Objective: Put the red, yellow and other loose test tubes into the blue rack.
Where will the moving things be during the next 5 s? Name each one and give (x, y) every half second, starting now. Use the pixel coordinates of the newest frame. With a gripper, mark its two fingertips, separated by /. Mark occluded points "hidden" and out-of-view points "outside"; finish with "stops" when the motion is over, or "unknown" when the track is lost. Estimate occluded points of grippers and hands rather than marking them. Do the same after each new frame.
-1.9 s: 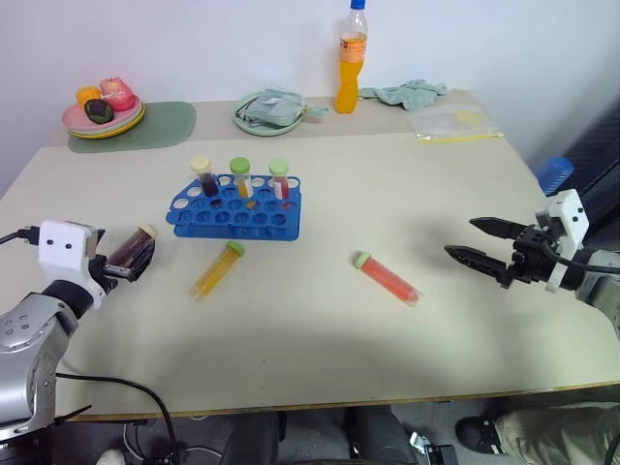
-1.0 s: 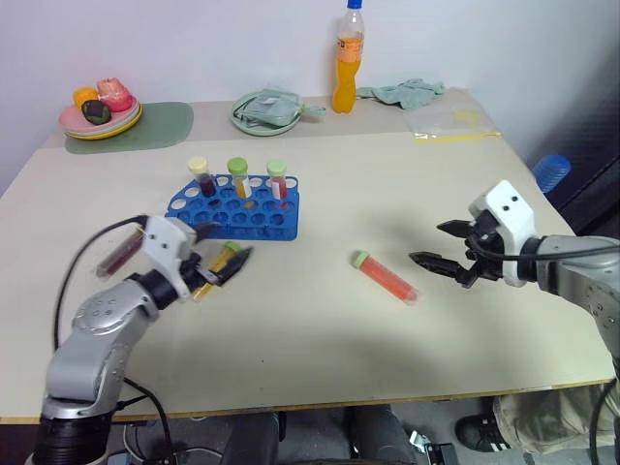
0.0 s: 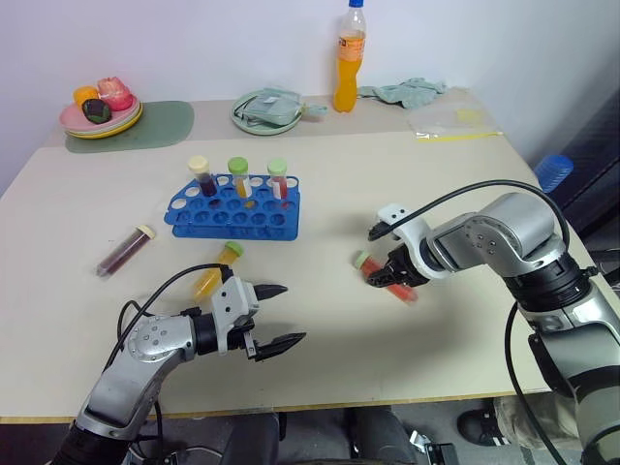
red test tube with light green cap: (387, 279) (325, 232) (262, 186) (256, 184) (260, 190) (258, 191) (257, 192) (267, 202) (268, 210) stops
left gripper: (288, 289)/(306, 333) (225, 256)/(255, 286) (163, 223)/(203, 239) (159, 230)/(199, 245) (168, 242)/(206, 260) (175, 244)/(212, 261) (179, 240)/(217, 257) (184, 237)/(222, 255) (186, 239)/(223, 258) (167, 221)/(203, 240) (183, 238)/(215, 262)
right gripper: (387, 267)/(368, 282) (328, 220)/(308, 232) (269, 173)/(248, 182) (263, 171)/(244, 179) (265, 177)/(247, 184) (263, 178)/(244, 186) (262, 179)/(244, 187) (275, 191)/(256, 198) (273, 170)/(245, 187) (318, 162)/(287, 195) (313, 216)/(293, 258)

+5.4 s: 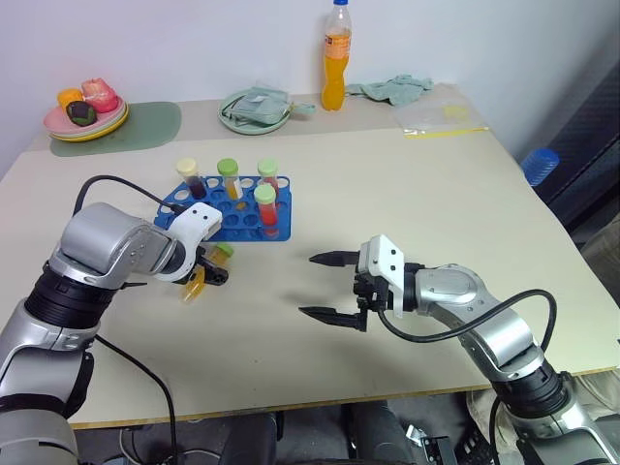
red test tube with light green cap: (268, 210) (274, 209) (282, 208) (284, 208) (284, 208) (283, 208) (279, 208) (276, 208) (275, 208) (271, 207) (277, 207)
yellow test tube with green cap: (207, 273) (202, 248) (217, 200) (233, 182) (242, 190) (245, 197) (241, 202) (238, 206) (235, 208) (231, 208) (237, 207)
dark brown test tube with cream cap: hidden hidden (131, 246) (131, 246) (131, 246) (130, 247) (126, 248) (123, 249) (121, 250) (111, 210) (146, 173)
left gripper: (197, 252)/(225, 279) (195, 243)/(210, 255) (205, 196)/(228, 203) (219, 179)/(245, 181) (229, 187)/(252, 187) (215, 194)/(241, 196) (172, 199)/(203, 209) (129, 204)/(166, 222) (114, 224)/(149, 245) (110, 197)/(128, 205) (133, 163)/(158, 162)
right gripper: (309, 259)/(298, 309) (308, 261)/(297, 310) (306, 262)/(295, 311) (306, 259)/(294, 307) (308, 255)/(294, 301) (313, 248)/(296, 292) (317, 242)/(298, 285) (321, 235)/(301, 277) (325, 235)/(304, 277) (326, 240)/(307, 283) (323, 241)/(304, 285)

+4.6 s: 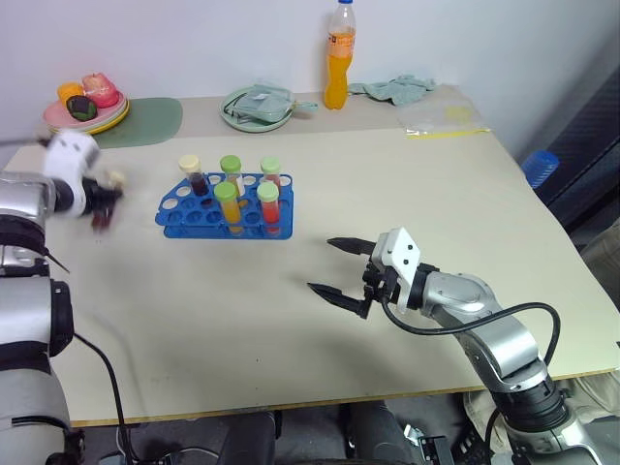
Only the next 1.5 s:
dark brown test tube with cream cap: (108, 201) (156, 167) (175, 180) (194, 194)
left gripper: (109, 189)/(123, 194) (139, 156)/(167, 154) (160, 170)/(184, 167) (180, 183)/(201, 180)

